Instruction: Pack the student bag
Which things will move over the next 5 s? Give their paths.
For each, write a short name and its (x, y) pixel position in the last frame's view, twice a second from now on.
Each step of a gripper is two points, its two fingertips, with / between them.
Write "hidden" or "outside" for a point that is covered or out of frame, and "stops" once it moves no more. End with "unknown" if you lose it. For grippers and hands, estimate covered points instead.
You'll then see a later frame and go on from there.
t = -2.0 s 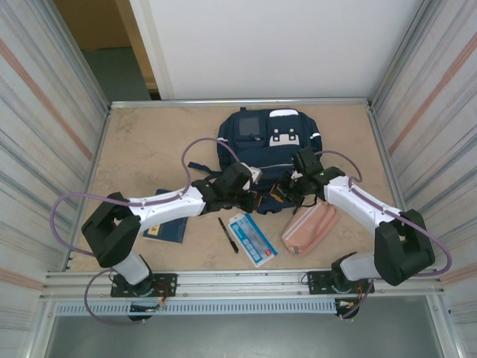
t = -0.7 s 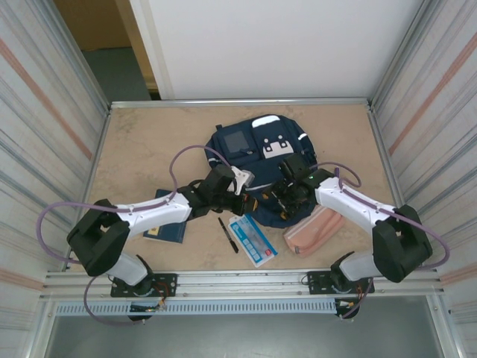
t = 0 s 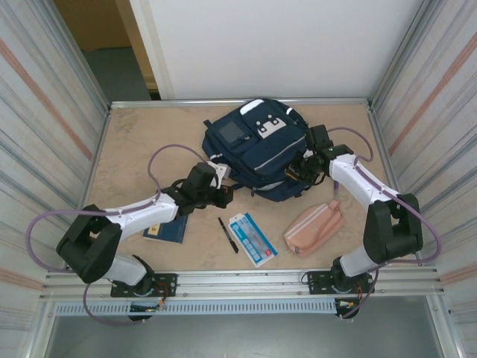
navy backpack: (260, 150) (259, 150) (258, 150) (258, 150) (261, 152) (265, 156) (268, 158) stops
left gripper: (233, 192)/(231, 197) (256, 198)/(253, 203) (256, 196)/(253, 201) (256, 194)/(253, 199) (255, 193)/(252, 199) (255, 193)/(252, 199) (259, 195)/(256, 201) (270, 208)/(267, 213) (271, 208)/(268, 213) (271, 204)/(268, 209) (272, 201)/(269, 206)
right gripper: (286, 171)/(291, 177) (283, 172)/(288, 177) (279, 176)/(283, 183) (274, 181)/(278, 188) (276, 184)/(284, 196) (280, 187)/(293, 206) (279, 190)/(300, 217) (279, 194)/(296, 219) (282, 198)/(289, 208) stops

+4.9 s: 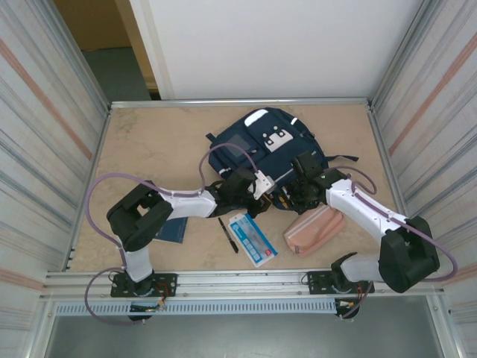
left gripper: (271, 201)/(268, 206) (261, 195)/(257, 200) (265, 201)/(262, 206) (277, 208)/(274, 212) (276, 207)/(273, 211) (272, 207)/(269, 210) (257, 195)/(254, 200) (249, 193)/(246, 198) (251, 201)/(247, 207) (250, 207)/(246, 213) (238, 203)/(235, 210)
right gripper: (280, 198)/(287, 207) (289, 196)/(294, 205) (292, 196)/(297, 204) (289, 198)/(295, 206) (287, 200)/(293, 208) (285, 200)/(292, 208) (284, 196)/(292, 206) (288, 191)/(298, 203) (295, 186)/(309, 200) (299, 181)/(316, 197) (291, 177)/(307, 192)

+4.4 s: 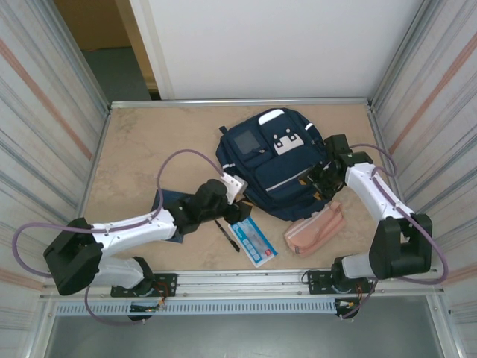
navy backpack: (275, 163) (267, 159) (258, 155) (250, 151) (248, 150) (247, 148) (247, 150) (247, 157) (248, 157) (249, 158) (254, 155)
left gripper: (252, 207)/(248, 214) (240, 204)/(237, 211) (229, 201)/(227, 208) (218, 198)/(216, 204) (225, 184)/(224, 191) (233, 171)/(232, 177) (240, 180)/(238, 186) (251, 192)/(248, 197) (249, 190)/(246, 195) (248, 180)/(247, 185) (246, 148)/(251, 156)
right gripper: (300, 181)/(317, 198) (293, 178)/(309, 193) (285, 174)/(300, 188) (277, 171)/(291, 183) (277, 167)/(288, 179) (276, 163)/(285, 175) (278, 160)/(286, 169) (274, 157)/(281, 166) (275, 153)/(282, 161) (278, 152)/(286, 161) (289, 168)/(300, 182)

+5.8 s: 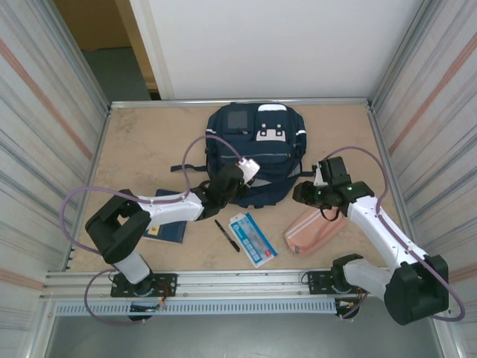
dark blue notebook with yellow label: (168, 216) (168, 216) (168, 216) (170, 215) (179, 218) (183, 222) (182, 223) (180, 225) (177, 222) (181, 221) (185, 220)
left gripper: (250, 177)/(248, 183) (243, 195)/(238, 205) (183, 200)/(183, 210) (187, 206)/(185, 216) (199, 215)/(198, 223) (199, 220)/(197, 229) (186, 223)/(183, 232) (173, 225)/(168, 235) (172, 226)/(167, 236) (174, 223)/(168, 233) (176, 222)/(171, 231)
right gripper: (294, 192)/(296, 198) (302, 173)/(307, 181) (254, 195)/(255, 206) (241, 199)/(243, 210) (226, 198)/(228, 209) (212, 201)/(218, 210) (200, 210)/(213, 217) (188, 219)/(208, 223) (186, 209)/(205, 217) (192, 215)/(209, 219) (195, 216)/(213, 219)

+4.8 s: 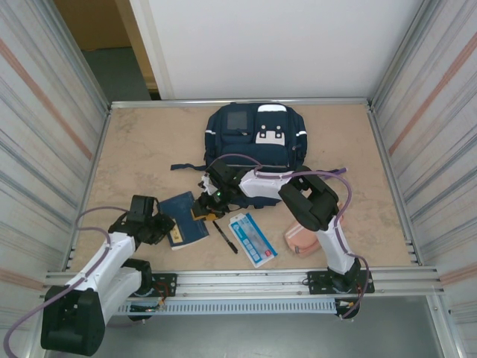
dark blue notebook with yellow label: (182, 220) (191, 220) (194, 213) (198, 206) (209, 189) (288, 156) (316, 166) (313, 176) (294, 194) (278, 201) (289, 187)
left gripper: (174, 222)/(169, 232) (180, 221)/(174, 230) (182, 216)/(176, 227) (185, 212)/(177, 225) (186, 207)/(175, 225) (219, 186)/(217, 197) (243, 165)/(243, 173) (245, 160)/(243, 166) (243, 138)/(243, 145) (244, 126)/(246, 132) (252, 137)/(253, 144)
right gripper: (193, 216)/(210, 219) (198, 216)/(218, 219) (200, 210)/(214, 213) (203, 203)/(210, 208) (214, 189)/(217, 194) (288, 164)/(290, 170) (313, 177)/(315, 183) (312, 186)/(314, 191) (295, 200)/(297, 205) (282, 204)/(283, 209) (291, 190)/(293, 195)

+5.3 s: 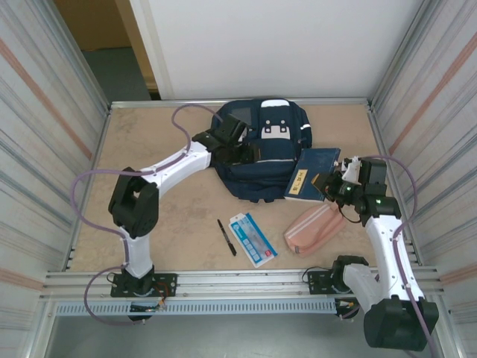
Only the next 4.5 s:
navy backpack: (262, 148) (264, 148) (268, 146) (265, 151) (264, 155) (262, 158) (260, 160) (256, 160) (253, 157) (256, 165)
dark blue notebook with yellow label: (312, 175) (309, 181) (298, 189) (265, 209) (262, 207) (267, 198) (269, 193) (267, 192) (265, 192) (258, 179)
left gripper: (259, 150)/(259, 158) (244, 157)/(243, 164) (242, 156)/(241, 162) (238, 143)/(239, 149) (238, 145)/(239, 152) (239, 151)/(240, 158) (247, 161)/(244, 168) (263, 176)/(255, 186) (267, 169)/(262, 176) (256, 143)/(258, 150)
right gripper: (312, 180)/(315, 184) (309, 186)/(311, 191) (300, 193)/(302, 198) (268, 210)/(270, 214) (264, 205)/(266, 209) (268, 194)/(269, 199) (269, 188)/(270, 192) (267, 186)/(268, 191) (265, 190)/(266, 195) (259, 181)/(261, 186)

